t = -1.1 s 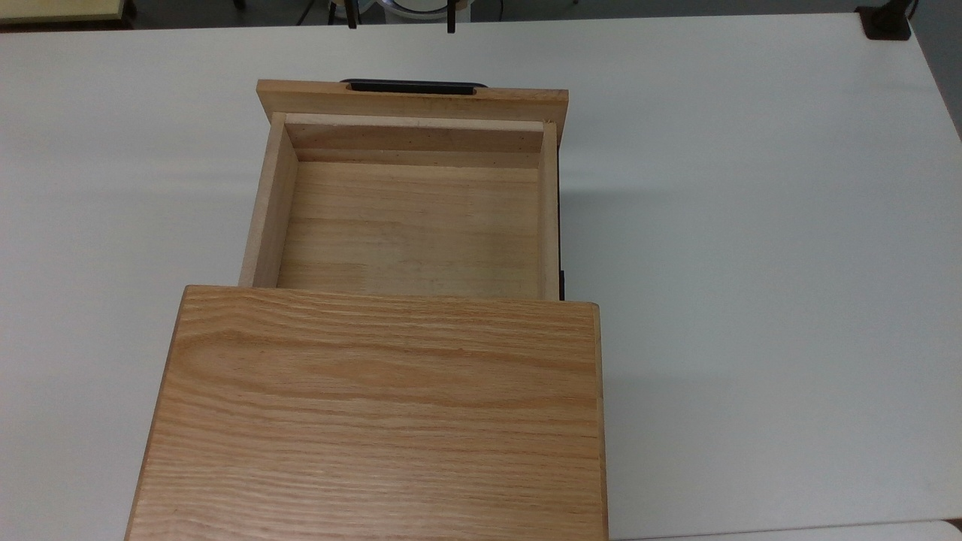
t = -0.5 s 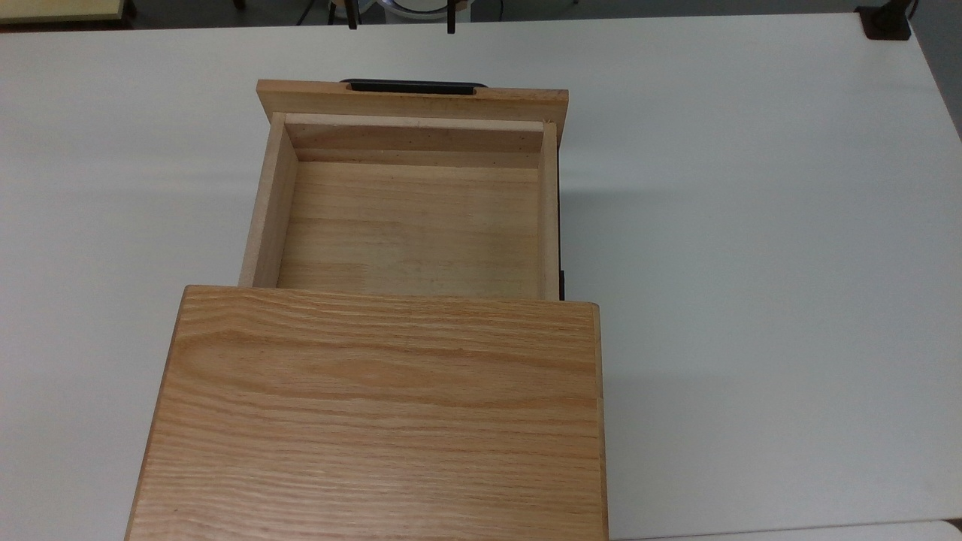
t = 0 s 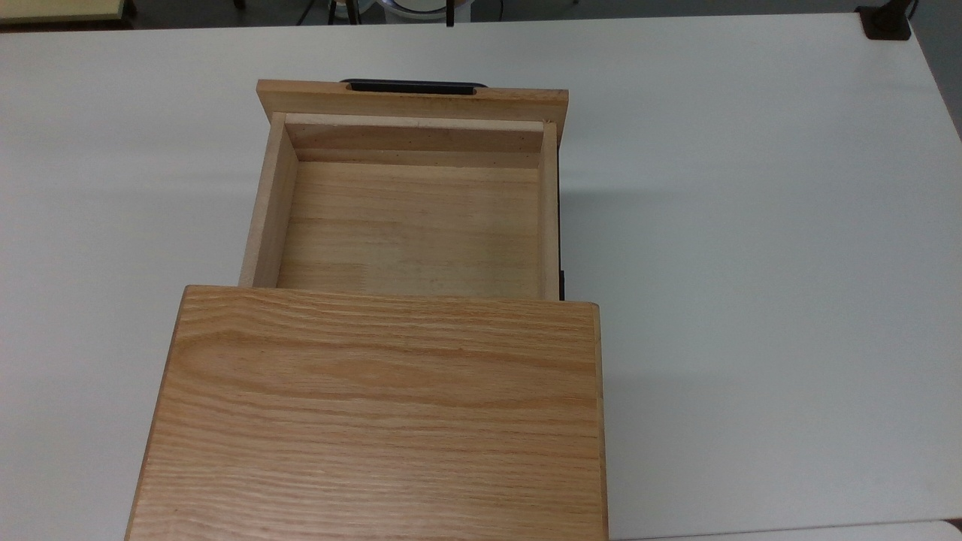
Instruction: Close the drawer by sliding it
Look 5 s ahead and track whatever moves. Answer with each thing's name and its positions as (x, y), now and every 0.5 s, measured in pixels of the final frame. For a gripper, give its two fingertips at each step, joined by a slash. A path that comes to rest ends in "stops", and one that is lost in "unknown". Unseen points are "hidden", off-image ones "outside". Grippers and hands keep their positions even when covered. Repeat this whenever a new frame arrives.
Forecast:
wooden drawer with black handle: (410, 234) (410, 234) (410, 234) (409, 245) (404, 296) (395, 384) (389, 454) (386, 478) stops
gripper: (363, 24)/(451, 25) (363, 19)/(438, 10) (401, 51)/(415, 51) (413, 95)/(414, 95) (409, 147)/(409, 147) (401, 217)/(401, 217) (387, 285)/(387, 285) (376, 300)/(377, 301) (351, 152)/(393, 165) outside/(476, 15) (389, 20)/(475, 26)

